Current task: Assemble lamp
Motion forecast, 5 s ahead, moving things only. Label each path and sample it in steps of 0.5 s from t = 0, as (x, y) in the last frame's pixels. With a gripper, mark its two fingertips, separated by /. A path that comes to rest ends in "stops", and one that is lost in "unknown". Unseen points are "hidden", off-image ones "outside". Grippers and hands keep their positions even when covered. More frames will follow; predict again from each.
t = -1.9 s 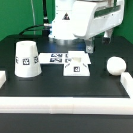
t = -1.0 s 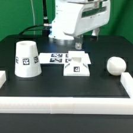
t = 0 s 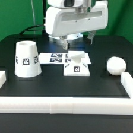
white lamp base: (76, 65) (76, 65) (76, 65) (76, 65) (76, 65) (77, 65) (77, 65) (81, 69) (94, 79) (108, 86) (115, 89)
gripper: (69, 48)/(87, 44) (66, 48)/(88, 46) (67, 49)/(89, 48) (66, 53)/(88, 53) (66, 56)/(87, 56) (68, 57)/(85, 56) (68, 57)/(85, 56) (73, 61)/(90, 60) (85, 70)/(104, 69) (98, 78)/(120, 76) (106, 81)/(128, 79)

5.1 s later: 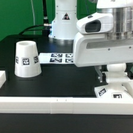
gripper: (106, 81)/(128, 79) (103, 81)/(131, 79) (99, 68)/(127, 66) (102, 60)/(128, 59) (104, 61)/(129, 60) (105, 61)/(130, 60) (108, 61)/(132, 59) (108, 60)/(131, 58) (104, 63)/(126, 61) (106, 68)/(128, 66) (107, 70)/(129, 68)

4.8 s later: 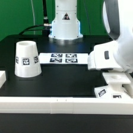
white lamp bulb: (117, 66) (117, 66) (118, 61) (118, 46) (117, 46) (117, 38) (115, 35) (113, 38) (111, 44) (115, 47) (119, 52)
gripper: (107, 69)/(129, 67) (109, 70)/(127, 68) (110, 65)/(128, 62) (108, 52)/(128, 47) (108, 53)/(128, 49) (107, 31)/(130, 26) (104, 34)/(128, 30) (101, 33)/(125, 30) (100, 38)/(124, 36) (102, 40)/(126, 38) (108, 46)/(132, 44)

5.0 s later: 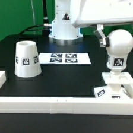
white lamp bulb: (119, 52) (119, 57) (119, 58) (119, 58) (118, 58) (118, 58) (119, 58) (119, 58) (119, 58) (119, 58) (118, 58)
gripper: (108, 46)/(132, 44) (109, 52)/(131, 49) (109, 52)/(132, 50) (106, 52)/outside (103, 44)/(131, 42) (107, 46)/outside (107, 52)/outside (107, 52)/(132, 47) (110, 52)/(131, 47) (106, 51)/(132, 48) (105, 50)/(132, 49)

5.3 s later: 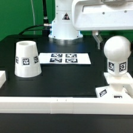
white lamp bulb: (117, 58) (116, 58) (119, 58) (123, 58) (121, 58) (119, 58) (118, 58) stops
gripper: (106, 49)/(131, 50) (106, 48)/(127, 51) (116, 47)/(129, 53) (122, 47)/(131, 53) (114, 45)/outside (110, 47)/outside (105, 48)/outside (105, 50)/outside (107, 52)/(130, 45) (113, 56)/(124, 48) (121, 58)/(120, 49)

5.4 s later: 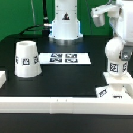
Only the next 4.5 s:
gripper: (124, 59)/(118, 49) (124, 58)/(117, 50) (122, 58)/(118, 50) (116, 57)/(129, 52) (112, 56)/(131, 53) (109, 55)/outside (105, 54)/(131, 56) (106, 53)/(127, 58) (112, 52)/(128, 59) (109, 50)/(132, 58)

